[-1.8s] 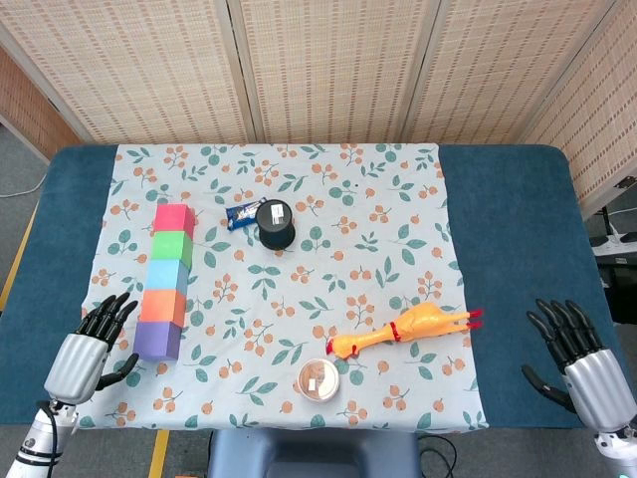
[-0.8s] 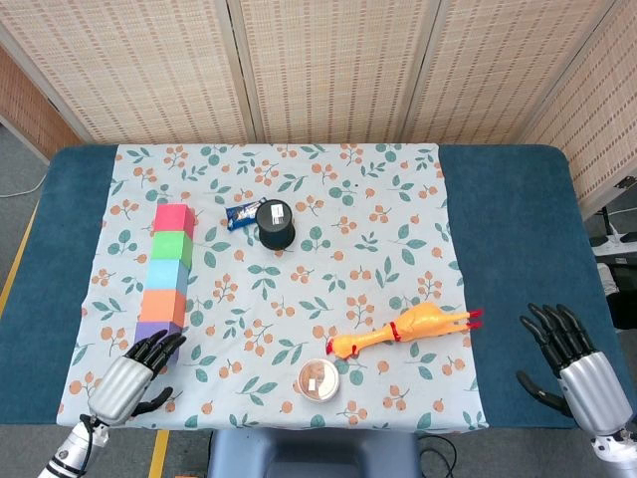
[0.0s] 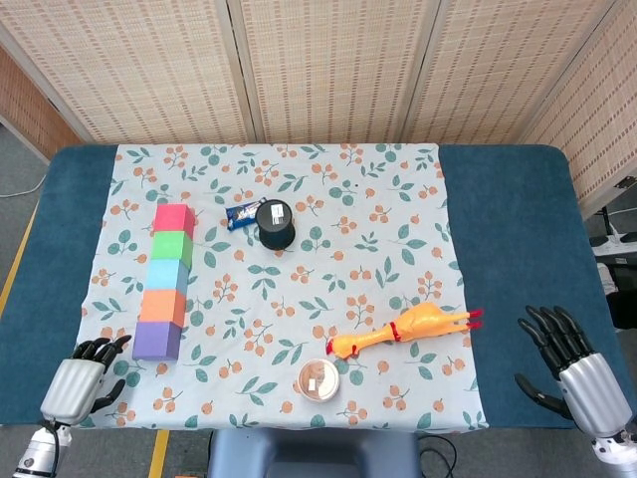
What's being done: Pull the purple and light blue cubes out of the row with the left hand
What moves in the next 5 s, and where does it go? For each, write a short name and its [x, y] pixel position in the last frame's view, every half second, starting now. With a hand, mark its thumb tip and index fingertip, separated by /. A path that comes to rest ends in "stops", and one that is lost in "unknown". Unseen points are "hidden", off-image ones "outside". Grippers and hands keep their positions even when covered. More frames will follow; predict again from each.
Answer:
purple cube: [157, 341] [170, 341] [192, 340] [193, 340] [193, 341] [200, 341] [233, 323] [285, 295] [294, 295] stops
orange cube: [163, 309] [163, 309] [163, 309] [163, 309] [163, 309] [163, 309] [163, 309] [163, 309] [163, 309] [160, 309] [147, 310]
left robot hand: [123, 380]/[130, 337] [150, 381]/[161, 339] [189, 394]/[208, 352] [191, 376]/[211, 332] [194, 362]/[214, 315] [205, 361]/[223, 312] [238, 342]/[257, 294] [284, 312]/[305, 266] [231, 323]/[251, 276] [162, 340]/[175, 292] [128, 343]/[136, 295]

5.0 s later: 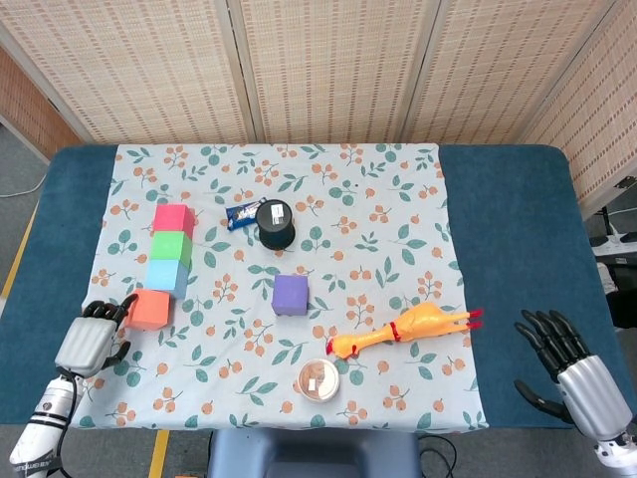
orange cube: [147, 310] [137, 315] [131, 318] [132, 318] [131, 321] [129, 347] [139, 367] stops
light blue cube: [166, 279] [166, 279] [166, 279] [166, 279] [166, 279] [166, 279] [166, 279] [166, 279] [166, 279] [187, 289] [201, 301]
left robot hand: [128, 343]/[136, 295] [115, 349]/[120, 299] [118, 350]/[121, 298] [137, 342]/[141, 290] [143, 337]/[147, 288] [142, 362]/[149, 312] [140, 393]/[152, 338] [121, 332]/[123, 291] [133, 303]/[138, 275] [162, 317]/[173, 281] [186, 331]/[202, 287]

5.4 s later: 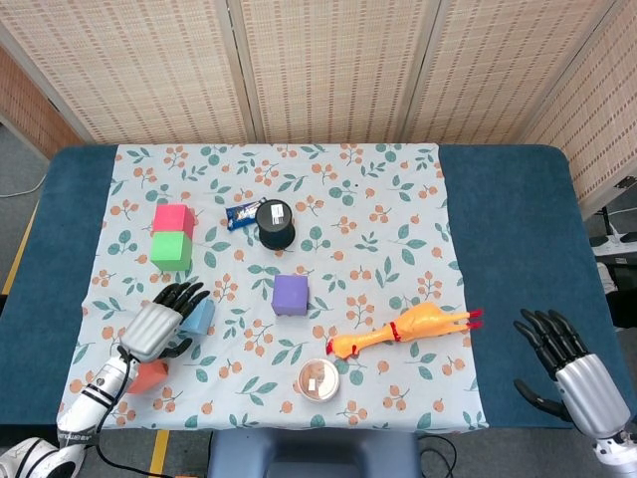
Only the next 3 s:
light blue cube: [194, 315] [194, 315] [207, 334] [237, 346] [264, 339] [273, 336] [270, 337]
left robot hand: [190, 340]/[209, 293] [189, 335]/[207, 288] [203, 351]/[221, 305] [226, 366]/[246, 318] [214, 340]/[230, 292] [183, 302]/[190, 257] [155, 274]/[154, 233]

